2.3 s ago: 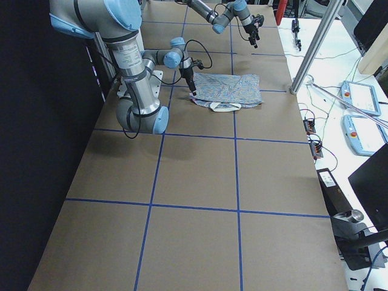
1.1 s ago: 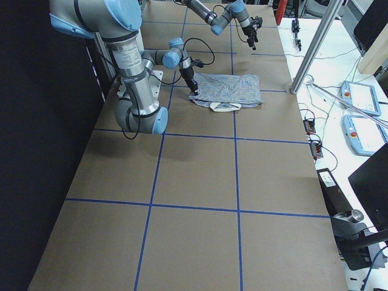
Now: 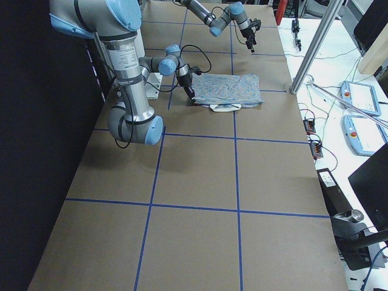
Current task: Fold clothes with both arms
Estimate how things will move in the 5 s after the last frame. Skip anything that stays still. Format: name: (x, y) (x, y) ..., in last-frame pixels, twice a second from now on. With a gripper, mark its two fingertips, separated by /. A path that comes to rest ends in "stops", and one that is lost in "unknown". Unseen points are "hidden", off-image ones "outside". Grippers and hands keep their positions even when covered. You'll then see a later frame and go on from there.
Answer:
robot's right gripper: (194, 103)/(194, 103) (193, 103)/(195, 105) (197, 95)/(201, 100) (199, 100)/(200, 102) (200, 100)/(200, 100) (198, 106)/(198, 106) (198, 105)/(200, 107) (213, 94)/(216, 100) (221, 98)/(225, 104) (221, 103)/(225, 109) (226, 112)/(232, 118)

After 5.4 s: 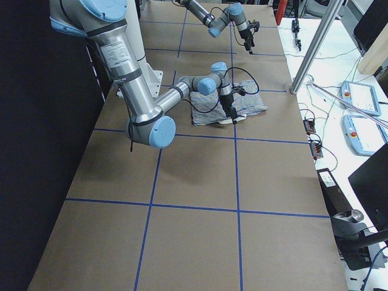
robot's left gripper: (253, 49)/(251, 56) (253, 49)/(251, 56) (253, 48)/(251, 55) (240, 55)/(240, 59) (209, 69)/(210, 73) (194, 80)/(196, 82) (194, 83)/(196, 84) (194, 85)/(196, 87) stops
robot's right gripper: (229, 118)/(235, 124) (233, 120)/(239, 126) (238, 104)/(243, 111) (233, 99)/(237, 110) (223, 95)/(224, 109) stops

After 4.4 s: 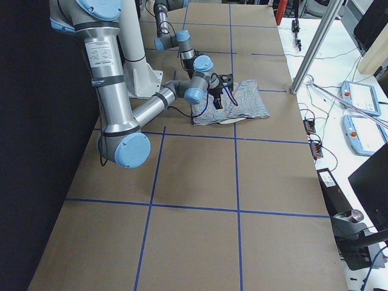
striped shirt: (227, 102) (227, 102) (227, 102) (227, 101) (226, 100) (225, 98) (223, 96) stops
robot's left gripper: (194, 86)/(196, 88) (193, 87)/(195, 89) (193, 88)/(193, 88) (192, 85)/(192, 85) (194, 82)/(194, 82) (195, 76)/(195, 76) (194, 73)/(194, 73) stops
robot's right gripper: (221, 95)/(221, 108) (221, 95)/(221, 108) (221, 95)/(221, 108) (221, 95)/(221, 109) (220, 93)/(218, 107) (206, 87)/(203, 99) (199, 88)/(194, 98) (196, 90)/(190, 97) (195, 94)/(189, 100) (193, 96)/(187, 102) (192, 98)/(186, 104)

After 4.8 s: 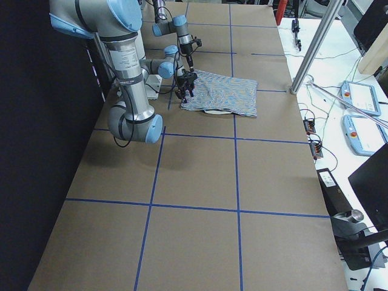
striped shirt: (221, 95) (221, 95) (221, 95) (221, 94) (216, 90) (202, 84) (203, 87) (207, 88) (210, 89) stops
robot's left gripper: (192, 73)/(192, 73) (192, 73)/(192, 73) (192, 73)/(192, 73) (192, 73)/(192, 73) (191, 63)/(191, 63) (184, 47)/(184, 47) (189, 55)/(190, 55) (204, 57)/(204, 57) (217, 66)/(217, 66) (220, 69)/(220, 69) (222, 73)/(222, 73)
robot's right gripper: (192, 97)/(186, 103) (191, 99)/(185, 105) (190, 101)/(186, 104) (188, 101)/(188, 101) (187, 86)/(187, 86) (178, 72)/(178, 73) (182, 78)/(182, 78) (198, 84)/(198, 84) (209, 87)/(209, 87) (218, 91)/(217, 92) (219, 94)/(219, 94)

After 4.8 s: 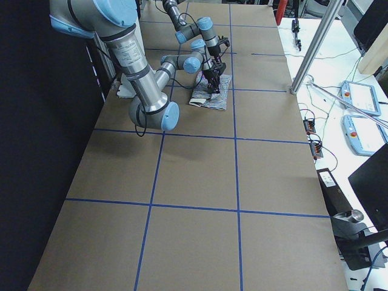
robot's left gripper: (221, 72)/(221, 72) (222, 74)/(222, 74) (224, 72)/(224, 73) (232, 56)/(231, 62) (233, 54)/(232, 61) (233, 55)/(232, 61) (233, 55)/(232, 61) (233, 55)/(232, 61) (231, 58)/(230, 63) stops
robot's right gripper: (219, 93)/(218, 94) (219, 95)/(219, 95) (220, 96)/(219, 97) (221, 84)/(217, 91) (212, 82)/(210, 91) (211, 87)/(210, 95) (223, 93)/(224, 101) (239, 100)/(240, 107) (241, 100)/(244, 109) (230, 91)/(231, 99) (221, 96)/(223, 102)

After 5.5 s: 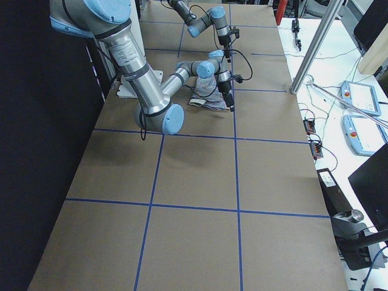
robot's right gripper: (228, 107)/(232, 112) (231, 98)/(234, 106) (225, 91)/(225, 100) (223, 96)/(222, 102) (223, 95)/(222, 101) (223, 96)/(222, 101) (222, 97)/(222, 102) (222, 99)/(222, 100) (223, 99)/(223, 99) (224, 102)/(224, 102) (228, 99)/(228, 103)

